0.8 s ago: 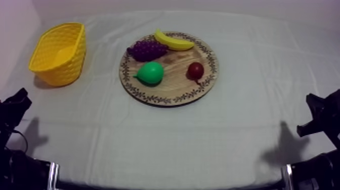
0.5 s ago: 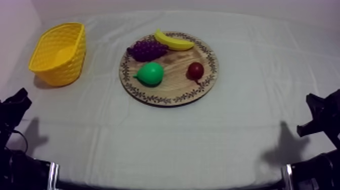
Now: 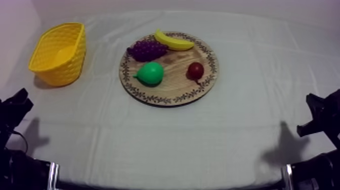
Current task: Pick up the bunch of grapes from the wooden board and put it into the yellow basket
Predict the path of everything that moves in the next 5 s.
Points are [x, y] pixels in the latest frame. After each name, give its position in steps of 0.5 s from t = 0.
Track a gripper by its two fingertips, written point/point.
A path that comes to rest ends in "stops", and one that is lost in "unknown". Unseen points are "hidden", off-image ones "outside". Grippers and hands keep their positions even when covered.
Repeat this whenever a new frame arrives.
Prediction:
robot's left gripper: [25, 95]/[25, 95] [37, 99]/[37, 99] [44, 84]/[44, 84] [74, 33]/[74, 33] [124, 15]/[124, 15] [139, 19]/[141, 22] [137, 15]/[146, 34] [136, 25]/[147, 48] [143, 37]/[153, 58] [141, 45]/[152, 64] [143, 45]/[152, 60]

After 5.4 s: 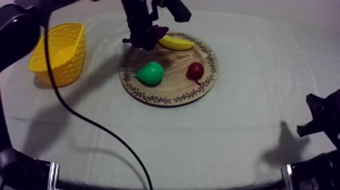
purple bunch of grapes: [148, 37] [124, 12] [76, 10] [41, 25] [45, 39] [50, 52] [53, 62] stops
robot's left gripper: [141, 36]/[151, 52] [117, 14]/[132, 28] [70, 11]/[89, 16] [33, 28]/[53, 27] [42, 41]/[61, 39] [49, 55]/[68, 53] [40, 50]/[65, 46] [38, 40]/[50, 38] [27, 62]/[31, 61] [29, 103]/[30, 103] [29, 98]/[30, 98]

